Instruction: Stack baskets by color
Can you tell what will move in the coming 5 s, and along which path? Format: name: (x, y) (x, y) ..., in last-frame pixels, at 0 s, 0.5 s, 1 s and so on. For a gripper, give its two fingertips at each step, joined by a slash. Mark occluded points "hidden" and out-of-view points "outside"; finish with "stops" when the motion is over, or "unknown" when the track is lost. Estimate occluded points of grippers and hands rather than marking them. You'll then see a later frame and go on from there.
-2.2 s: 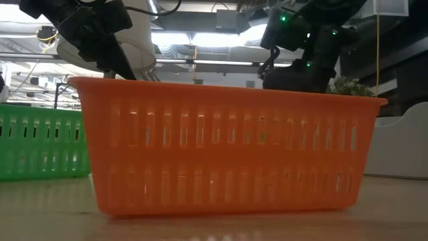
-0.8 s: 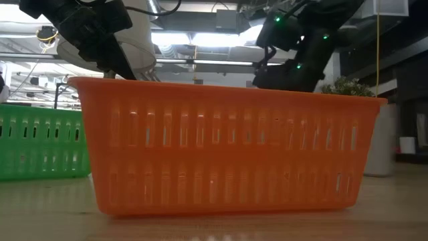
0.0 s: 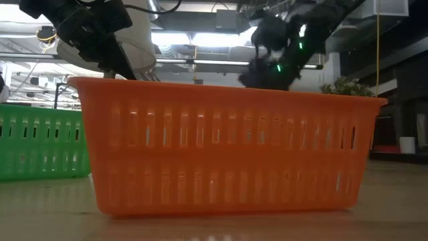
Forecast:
robot's left gripper: (136, 78)/(134, 77) (137, 78)/(135, 76) (139, 76)/(137, 74) (160, 46)/(160, 42) (169, 64)/(167, 61) (174, 76)/(173, 73) (191, 76)/(190, 74) (164, 63)/(163, 61) (182, 116)/(180, 117) (182, 130)/(180, 131) (176, 138)/(176, 138)
robot's right gripper: (246, 119)/(256, 121) (256, 52)/(261, 63) (308, 49)/(314, 59) (299, 46)/(306, 55) (295, 47)/(303, 55) (295, 49)/(302, 56) (290, 55)/(299, 61) (284, 81)/(294, 84) (288, 83)/(297, 85) stops

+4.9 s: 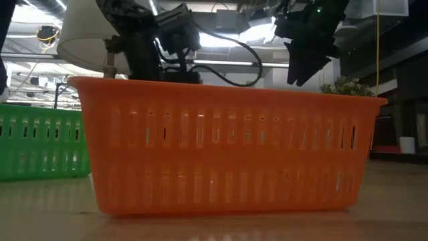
robot's left gripper: (178, 146)/(177, 147) (174, 95)/(174, 95) (172, 113)/(172, 113) (173, 118)/(173, 118) (175, 122)/(175, 122) (174, 120)/(174, 121) (221, 77)/(219, 75) (252, 111)/(249, 113) (261, 129)/(256, 134) (242, 156)/(238, 159) (202, 96)/(202, 96)
robot's right gripper: (289, 84)/(298, 85) (288, 83)/(297, 85) (288, 83)/(297, 84) (295, 97)/(304, 97) (289, 95)/(297, 97) (289, 95)/(297, 97) (297, 77)/(306, 79) (302, 0)/(310, 7) stops

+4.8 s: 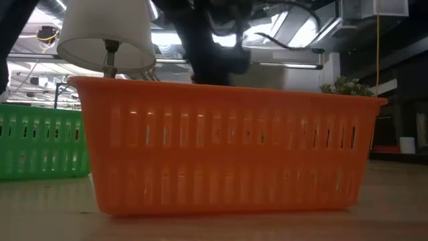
green plastic basket: (47, 143) (47, 143) (47, 143) (47, 143) (47, 143) (47, 143) (47, 143) (47, 143) (47, 143) (47, 143) (183, 144)
gray plastic bin: (242, 100) (182, 107) hidden hidden hidden hidden hidden hidden hidden hidden hidden
robot's left gripper: (226, 111)/(226, 111) (176, 103)/(176, 103) (169, 115)/(169, 115) (173, 117)/(172, 117) (173, 116)/(173, 117) (192, 100)/(191, 101) (179, 125)/(177, 126) (171, 125)/(171, 126) (134, 75)/(130, 71) (69, 115)/(61, 111) (224, 102)/(225, 102)
robot's right gripper: (306, 1)/(313, 9) (306, 1)/(313, 9) (306, 1)/(313, 9) (306, 1)/(313, 9) (308, 2)/(314, 11) (308, 2)/(315, 11) (308, 1)/(315, 11) (305, 8)/(311, 18) (304, 11)/(311, 20) (310, 8)/(315, 17) (305, 2)/(311, 14)

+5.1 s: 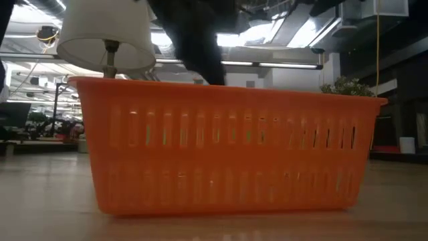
orange plastic basket: (227, 147) (227, 147) (241, 147) (209, 146) (209, 146) (209, 146) (209, 146) (209, 146) hidden hidden hidden
orange plastic basket: hidden hidden hidden hidden hidden hidden hidden (23, 145) (168, 147) (226, 148) (226, 148)
green plastic basket: (204, 145) (217, 145) (222, 145) (222, 145) (222, 145) (222, 145) (222, 145) (222, 145) hidden hidden hidden
robot's left gripper: (222, 93)/(222, 92) (215, 54)/(211, 45) (199, 182)/(197, 185) (208, 154)/(208, 157) (176, 65)/(176, 63) outside outside (43, 159)/(36, 164) (227, 78)/(227, 79) (132, 34)/(129, 32) (46, 57)/(45, 57)
robot's right gripper: (307, 3)/(312, 15) (308, 9)/(314, 17) outside outside outside outside/(319, 3) outside/(317, 2) outside/(317, 2) outside/(318, 2) (322, 0)/(329, 8) outside

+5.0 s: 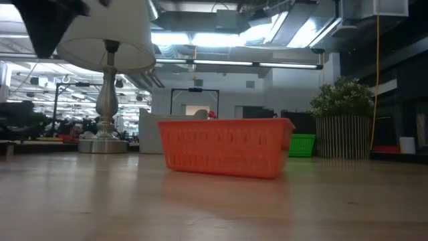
robot's left gripper: (46, 57)/(45, 57) (105, 98)/(105, 98) (110, 99)/(110, 99) (102, 85)/(102, 85) (115, 77)/(115, 77) (119, 83)/(119, 83) stops
robot's right gripper: outside outside/(331, 0) (311, 8)/(319, 16) (295, 18)/(304, 25) (253, 65)/(259, 68) (235, 96)/(239, 97) (235, 125)/(239, 125) (234, 130)/(239, 130) (239, 143)/(242, 142) (246, 138)/(247, 138) (269, 82)/(269, 82)

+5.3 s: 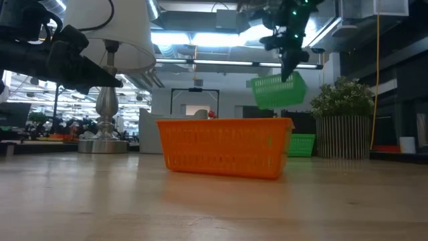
green plastic basket: (279, 91) (280, 108) (282, 125) (283, 130) (284, 132) (285, 137) (286, 142) stops
robot's right gripper: (282, 81)/(282, 81) (286, 107)/(286, 107) (282, 117)/(282, 117) (283, 123)/(282, 124) (284, 124)/(284, 124) (284, 124)/(284, 124) (276, 121)/(278, 124) (242, 95)/(240, 105) (219, 101)/(220, 106) (219, 130)/(222, 132) (229, 142)/(229, 142)

